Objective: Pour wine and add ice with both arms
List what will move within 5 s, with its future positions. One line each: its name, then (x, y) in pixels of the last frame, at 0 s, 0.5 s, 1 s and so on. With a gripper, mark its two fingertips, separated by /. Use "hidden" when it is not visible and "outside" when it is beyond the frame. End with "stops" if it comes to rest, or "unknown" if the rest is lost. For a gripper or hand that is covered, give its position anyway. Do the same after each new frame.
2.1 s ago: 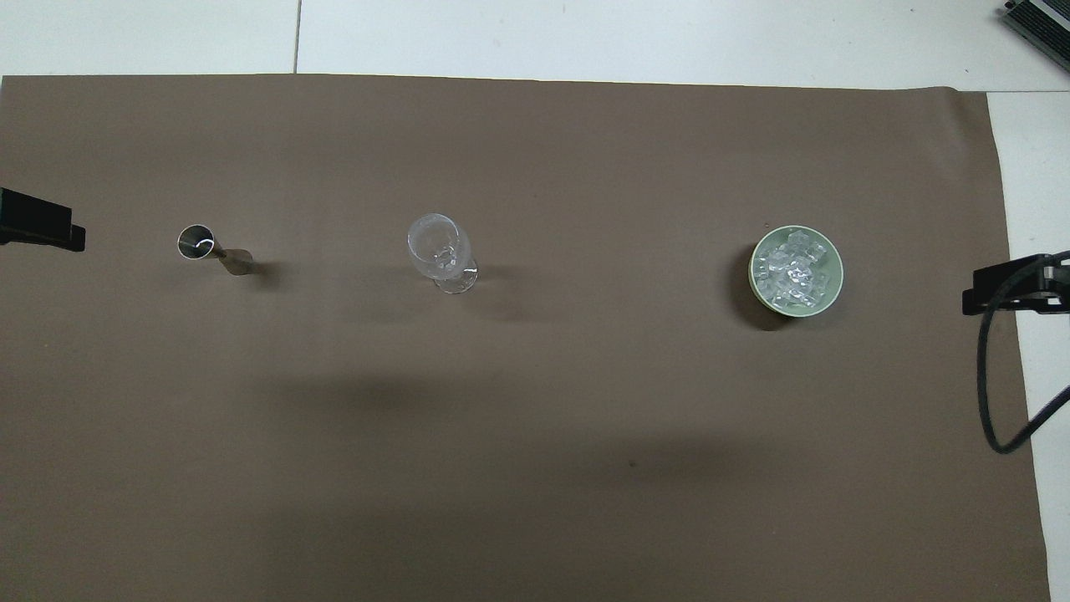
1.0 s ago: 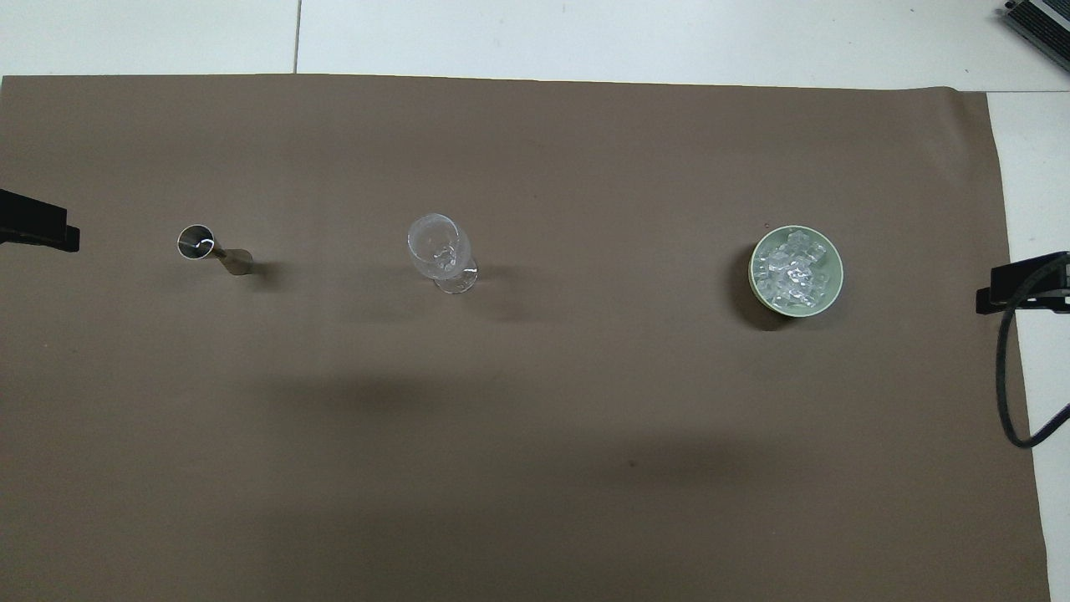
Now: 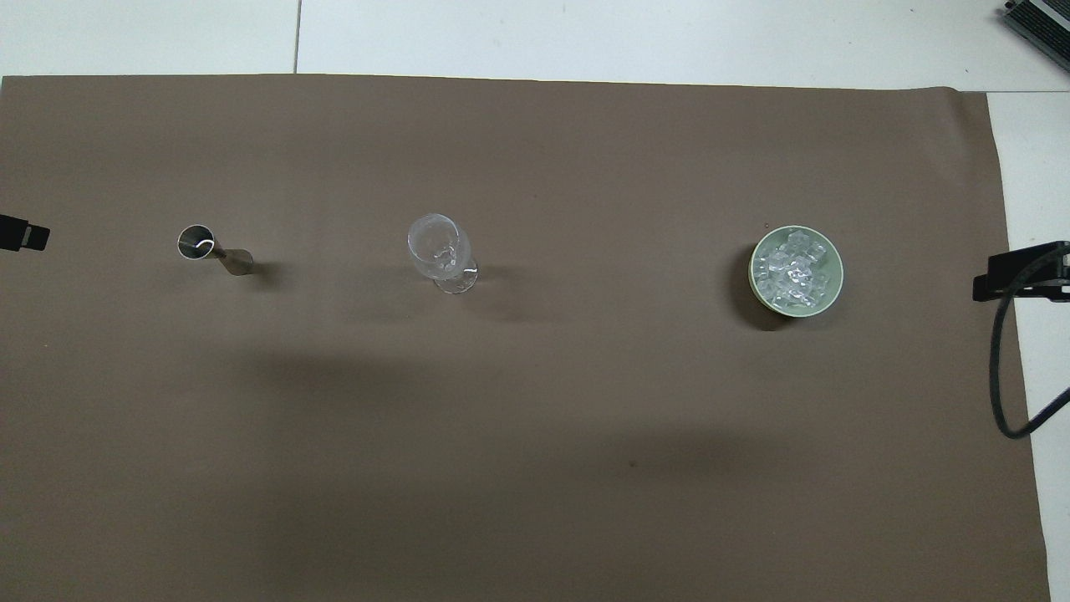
robot's left gripper: (46, 238)/outside (52, 240)/(6, 205) (69, 246)/(49, 200) (114, 264)/(111, 210) (138, 292)/(143, 238) (171, 284)/(172, 229) (183, 279)/(182, 222) (203, 275)/(202, 220) (208, 273)/(206, 220) (223, 275)/(222, 224) (227, 270)/(226, 231)
robot's right gripper: outside/(982, 289) outside/(988, 289) outside/(989, 289) outside/(988, 294) outside/(985, 293) outside/(983, 297) (1061, 319)/(967, 302) (1030, 321)/(941, 313) (1003, 311)/(918, 304) (1003, 310)/(918, 303) (1035, 303)/(946, 295)

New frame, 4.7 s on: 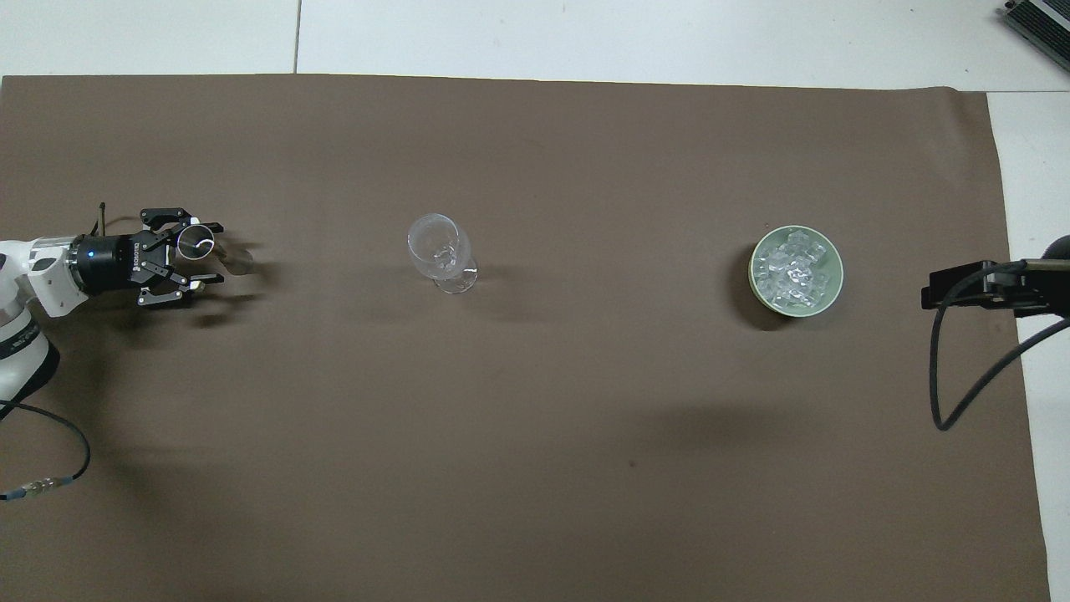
metal jigger: (214, 251) (214, 251) (214, 251) (214, 251) (214, 251) (205, 228) (265, 209) (323, 198) (349, 198) (354, 204) (361, 212)
robot's left gripper: (225, 272)/(224, 227) (228, 269)/(227, 231) (231, 270)/(230, 235) (232, 265)/(231, 238) (232, 257)/(231, 243) (228, 235)/(226, 220) (270, 211)/(271, 195) (353, 211)/(355, 194) (363, 208)/(364, 192) (369, 218)/(369, 202) (376, 226)/(376, 210)
robot's right gripper: (1014, 306)/(927, 299) (1038, 302)/(949, 295) (1035, 307)/(946, 300) (1039, 308)/(949, 301) (1052, 308)/(960, 301) (1049, 313)/(957, 305) (1041, 306)/(951, 298) (1036, 307)/(946, 299) stops

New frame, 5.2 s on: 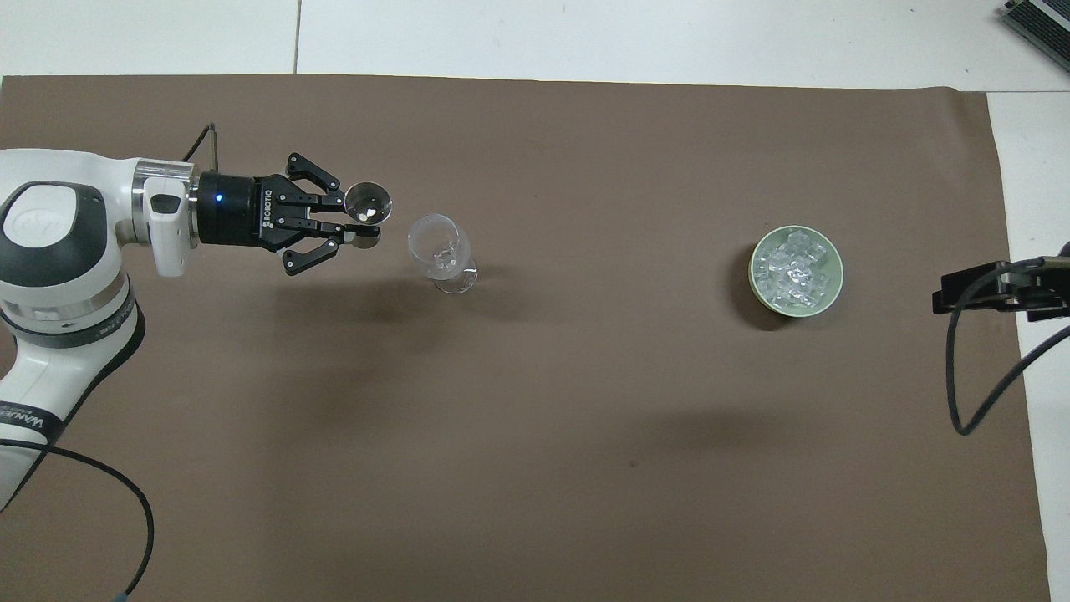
metal jigger: (366, 214) (374, 217) (366, 212) (368, 213) (378, 218) stops
clear ice cube: (789, 281) (789, 281) (789, 281) (789, 281) (789, 281) (789, 281) (789, 281) (789, 281) (789, 281) (797, 275) (828, 250)
robot's right gripper: (1030, 310)/(942, 303) (963, 274)/(886, 289) (916, 259)/(849, 281) (881, 249)/(822, 275) (848, 244)/(794, 271) (829, 253)/(783, 276) (820, 262)/(782, 281) (811, 270)/(786, 283) (808, 272)/(789, 281) (808, 266)/(794, 273) (839, 248)/(823, 256)

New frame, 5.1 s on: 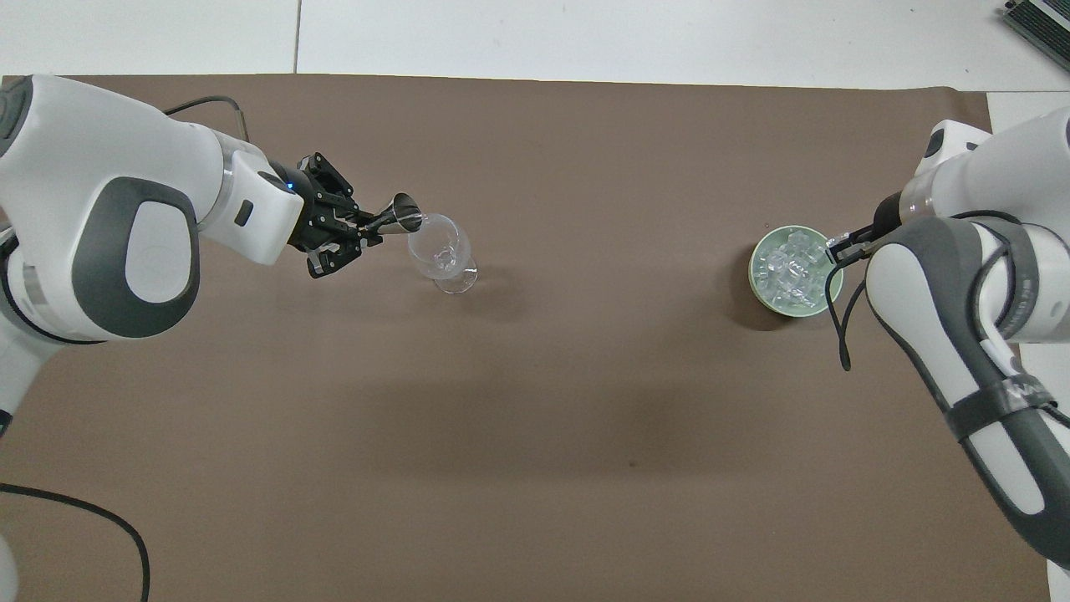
metal jigger: (385, 219) (389, 224) (383, 222) (379, 222) (385, 226) (390, 228) (392, 229) hidden hidden hidden (351, 192)
robot's left gripper: (378, 235)/(376, 219) (379, 239)/(377, 224) (375, 238)/(372, 223) (368, 238)/(365, 222) (380, 243)/(377, 227) (375, 241)/(372, 225) (378, 245)/(374, 229) (385, 248)/(381, 232) (381, 247)/(377, 231) (377, 237)/(372, 221) (353, 217)/(348, 201)

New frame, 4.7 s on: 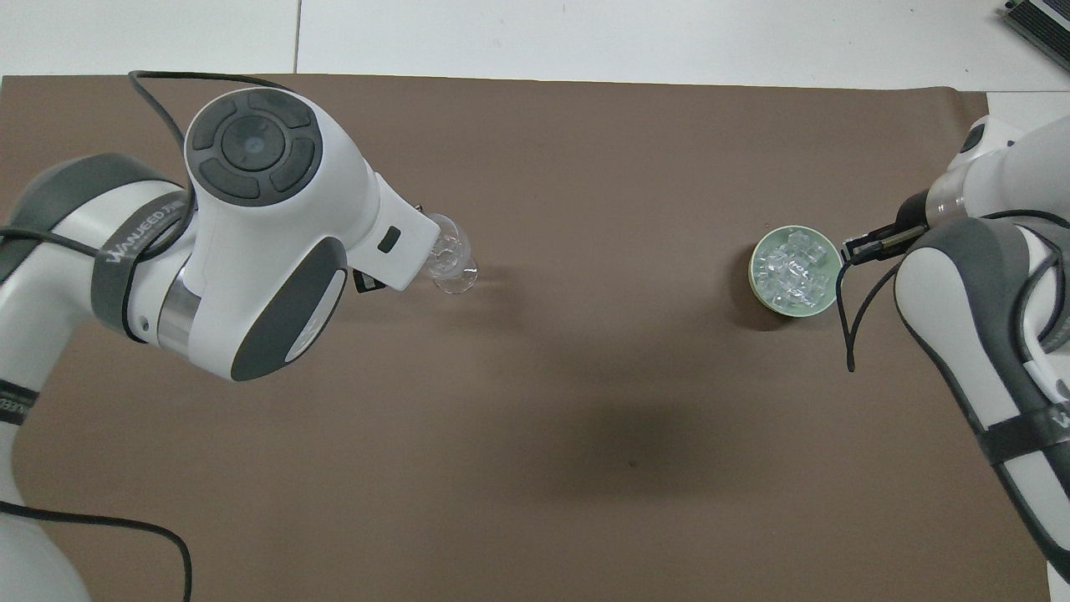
metal jigger: hidden (339, 189) (264, 177) (204, 203) (164, 249) (155, 275) (159, 281) (174, 294) stops
clear ice cube: (846, 247) (846, 247) (846, 247) (849, 246) (867, 237) (860, 235) (847, 236) hidden hidden hidden hidden
robot's left gripper: (375, 226)/(370, 209) (325, 207)/(320, 191) (251, 201)/(250, 186) (191, 232)/(191, 218) (175, 268)/(176, 255) (180, 289)/(181, 275) (189, 294)/(189, 281) (195, 297)/(195, 284) (195, 297)/(195, 284) (194, 303)/(194, 279) (171, 308)/(169, 264)
robot's right gripper: (867, 249)/(849, 255) (867, 249)/(849, 255) (867, 249)/(849, 255) (867, 249)/(849, 255) (885, 240)/(866, 246) (873, 241)/(854, 248) (827, 237)/(807, 244) (725, 244)/(703, 247) (660, 258)/(637, 259) (588, 249)/(565, 247) (518, 215)/(495, 210)

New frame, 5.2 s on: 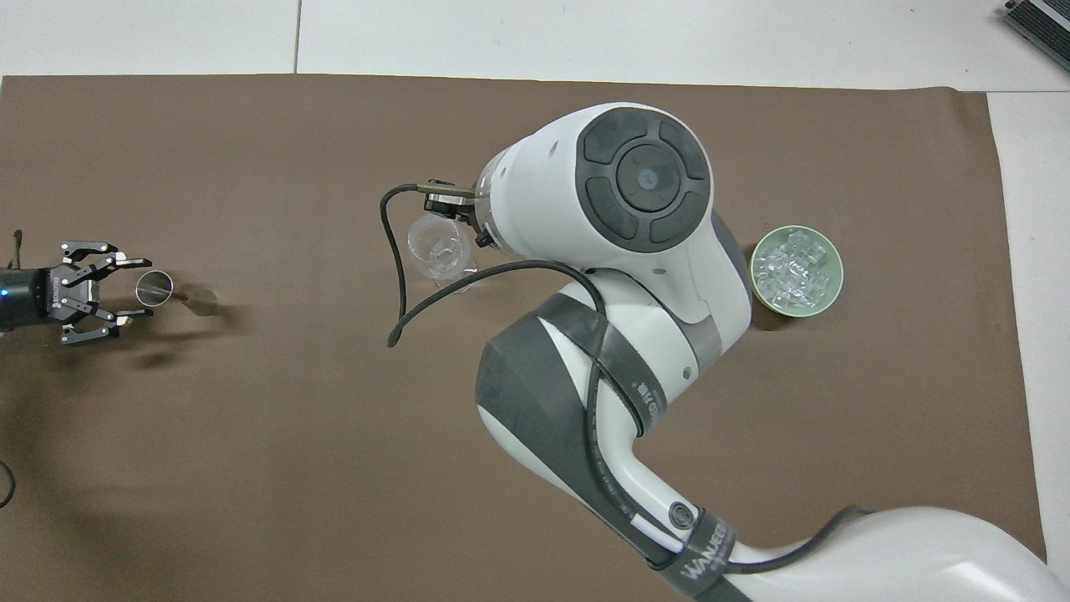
robot's left gripper: (155, 307)/(153, 262) (67, 297)/(72, 248) (84, 272)/(79, 222) (145, 260)/(103, 224) (117, 271)/(40, 265) (98, 281)/(1, 286) (103, 280)/(4, 286) (104, 276)/(5, 282) (104, 270)/(7, 270) (122, 267)/(31, 266) (118, 264)/(27, 264)
robot's right gripper: (496, 216)/(474, 212) (454, 233)/(432, 229) (445, 234)/(423, 230) (439, 240)/(418, 236) (441, 241)/(419, 238) (443, 242)/(416, 237) (459, 234)/(413, 226) (559, 181)/(483, 163) (676, 155)/(599, 141) (824, 167)/(735, 160) (987, 245)/(886, 239)

